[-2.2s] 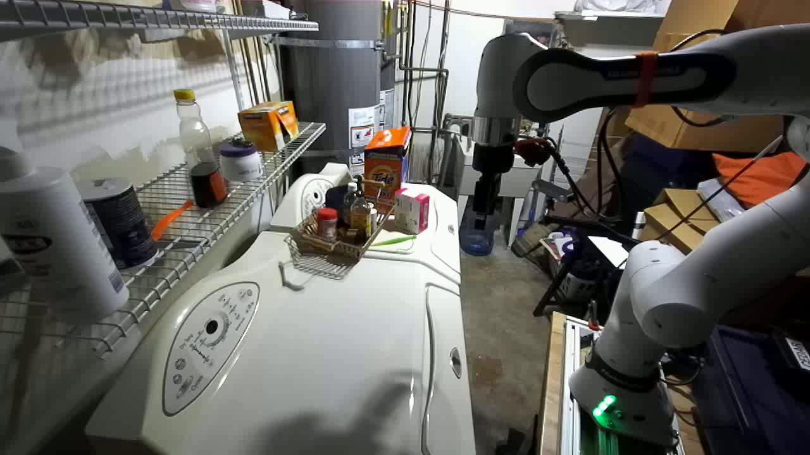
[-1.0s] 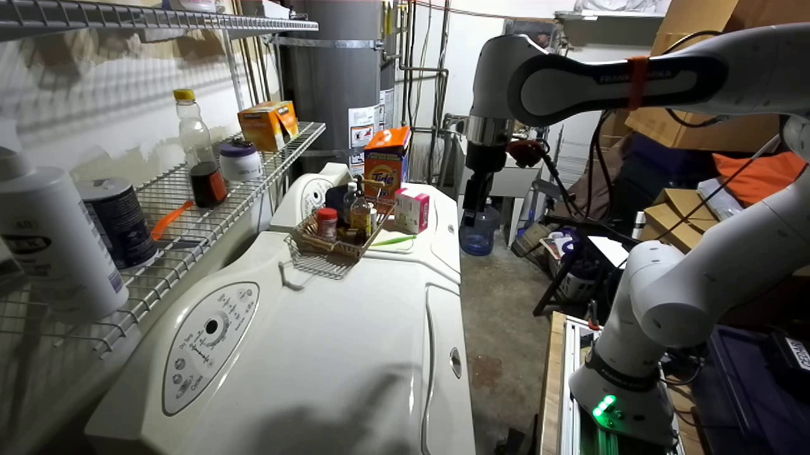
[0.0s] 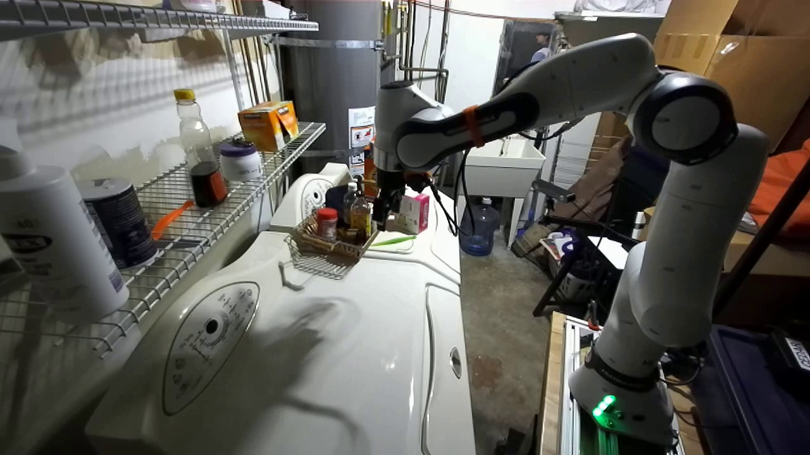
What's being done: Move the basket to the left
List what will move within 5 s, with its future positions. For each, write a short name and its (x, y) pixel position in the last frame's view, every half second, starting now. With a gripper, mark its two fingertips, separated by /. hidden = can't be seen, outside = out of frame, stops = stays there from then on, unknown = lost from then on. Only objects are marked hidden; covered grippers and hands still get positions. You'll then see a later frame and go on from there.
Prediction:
gripper: (396, 212)/(383, 229) (380, 210)/(368, 229) (376, 211)/(361, 230) (373, 212)/(359, 231) (370, 224)/(359, 245) (366, 229)/(356, 250) (362, 233)/(354, 255) (358, 238)/(351, 257) (355, 240)/(350, 254) (354, 245)/(351, 251) (353, 247)/(352, 250)

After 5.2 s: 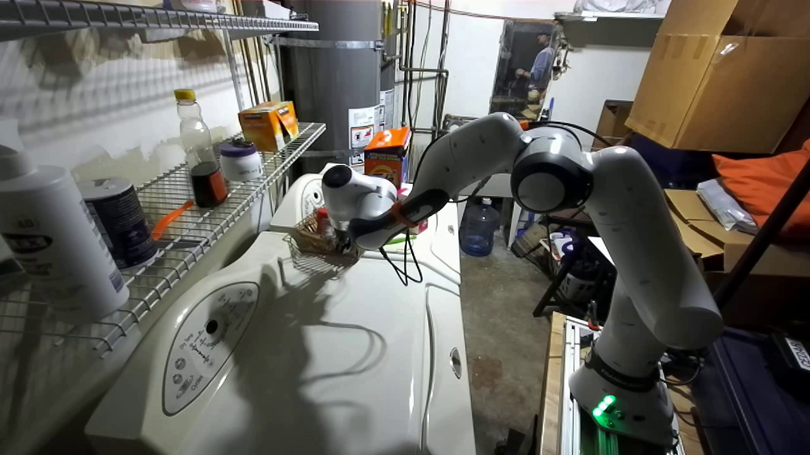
wire basket with bottles: (339, 230) (338, 229) (337, 231) (332, 242) (325, 257) (315, 276) (311, 298) (310, 307) (310, 309) (309, 318) (304, 332)
gripper: (352, 246)/(350, 248) (347, 245)/(346, 247) (345, 252)/(344, 255) (341, 263)/(340, 266) (342, 276)/(341, 279) (330, 295)/(329, 299) (328, 321)/(327, 325) (328, 329)/(327, 333) (328, 328)/(327, 333) (331, 341)/(330, 345) (329, 349)/(328, 354)

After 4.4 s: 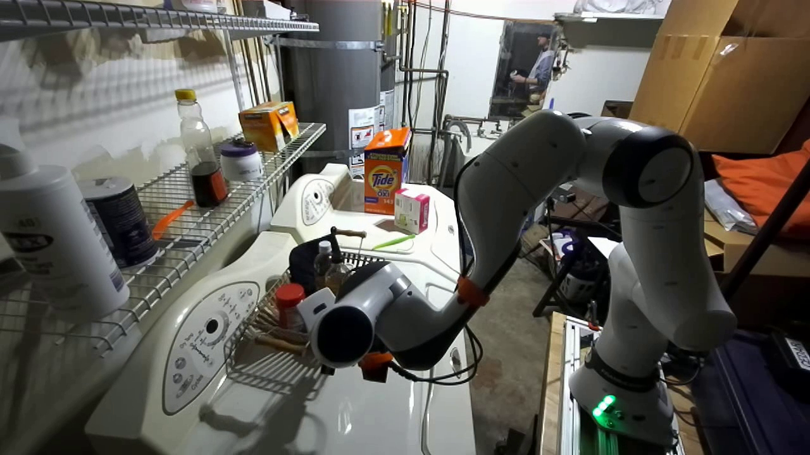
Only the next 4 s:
wire basket with bottles: (310, 315) (305, 329) (301, 344) (295, 358) (285, 364) (274, 370) (266, 374) stops
gripper: (331, 338)/(330, 343) (329, 346)/(328, 351) (326, 365)/(325, 370) (313, 387)/(312, 393) (292, 413)/(292, 419) (281, 396)/(279, 416) (263, 371)/(260, 421) (248, 381)/(240, 450) (310, 390)/outside

